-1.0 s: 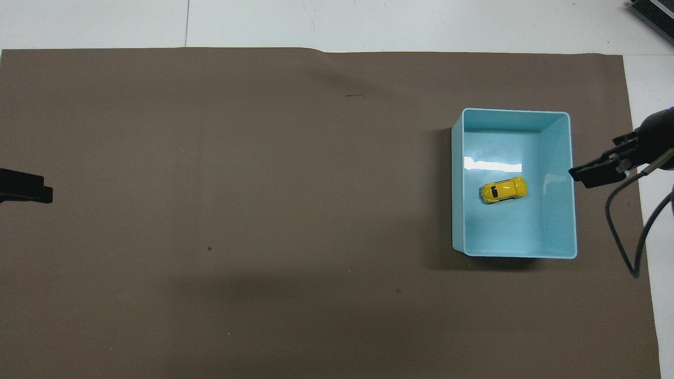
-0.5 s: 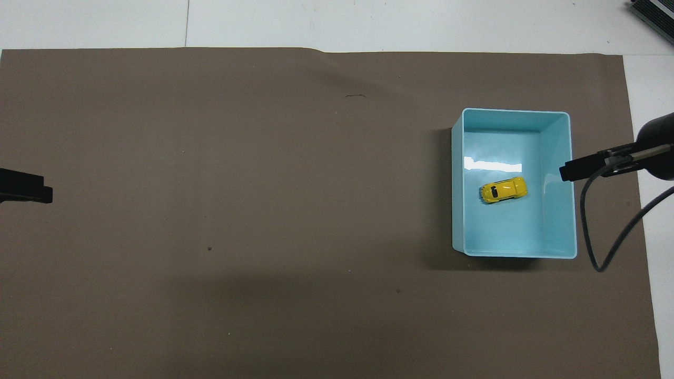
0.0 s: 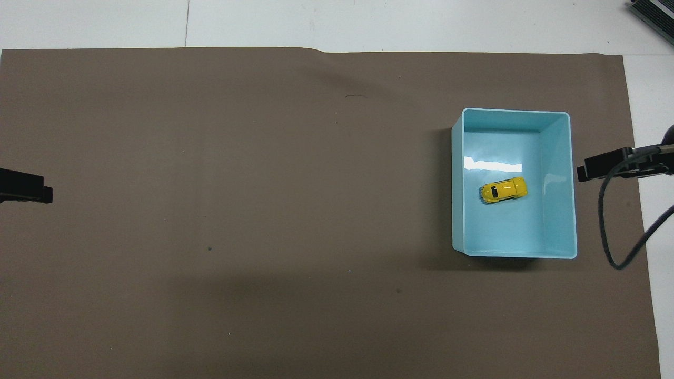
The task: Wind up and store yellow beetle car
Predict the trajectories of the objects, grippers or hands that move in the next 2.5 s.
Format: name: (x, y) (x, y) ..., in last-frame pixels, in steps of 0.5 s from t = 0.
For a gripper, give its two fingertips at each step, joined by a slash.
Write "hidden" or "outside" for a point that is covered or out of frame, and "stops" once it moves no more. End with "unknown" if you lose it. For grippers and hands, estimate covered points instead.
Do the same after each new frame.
robot's right gripper: (637, 171)/(582, 174) (663, 178)/(602, 183) (655, 181)/(593, 179) (647, 181)/(585, 178) (646, 168)/(586, 164) (651, 168)/(590, 164)

